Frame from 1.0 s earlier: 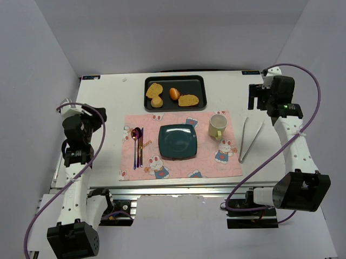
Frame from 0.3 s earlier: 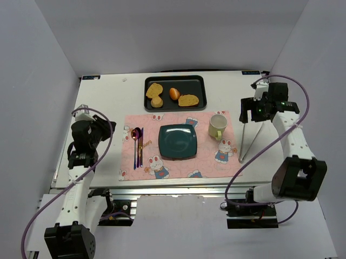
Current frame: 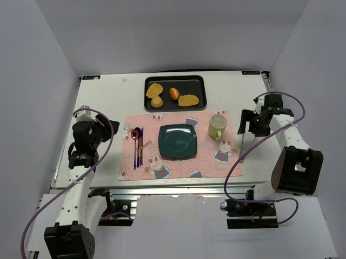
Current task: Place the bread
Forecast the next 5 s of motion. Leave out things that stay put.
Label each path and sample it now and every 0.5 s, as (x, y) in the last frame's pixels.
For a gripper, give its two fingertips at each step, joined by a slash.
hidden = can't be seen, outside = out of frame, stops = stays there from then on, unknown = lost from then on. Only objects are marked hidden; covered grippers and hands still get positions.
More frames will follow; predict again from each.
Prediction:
metal tongs: (249, 139) (249, 139) (250, 140) (250, 126) (232, 93) (212, 93) (195, 88) (191, 95) (189, 99) (191, 99) (205, 137)
orange oval bread roll: (174, 94) (174, 94) (174, 94) (174, 94) (174, 94) (174, 94) (174, 94) (174, 94) (174, 94) (173, 91) (179, 131)
robot's left gripper: (111, 126)/(118, 122) (115, 128)/(121, 124) (115, 128)/(121, 124) (115, 125)/(121, 121) (115, 124)/(121, 120) (117, 124)/(122, 119) (118, 124)/(123, 119) (118, 123)/(123, 119) (120, 124)/(125, 119) (119, 124)/(125, 119) (120, 128)/(126, 123)
robot's right gripper: (239, 133)/(255, 135) (241, 143)/(256, 148) (245, 143)/(253, 146) (249, 128)/(251, 128) (231, 101)/(235, 98) (212, 99)/(216, 95) (195, 93)/(201, 90) (190, 100)/(197, 98) (190, 104)/(196, 102) (192, 103)/(194, 102) (209, 143)/(211, 141)

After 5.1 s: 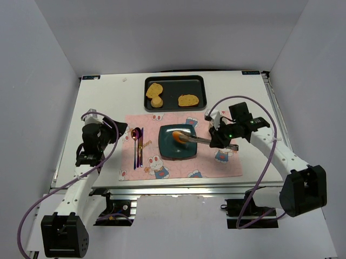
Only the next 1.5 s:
metal tongs: (207, 141) (208, 139) (218, 126) (251, 125)
orange oval bread roll: (180, 137) (184, 141) stops
robot's left gripper: (120, 128)/(126, 124) (120, 127)/(126, 122) (123, 124)/(123, 124) (128, 127)/(130, 126)
robot's right gripper: (210, 145)/(211, 143) (210, 148)/(213, 141) (218, 119)/(218, 119) (249, 131)/(252, 131)

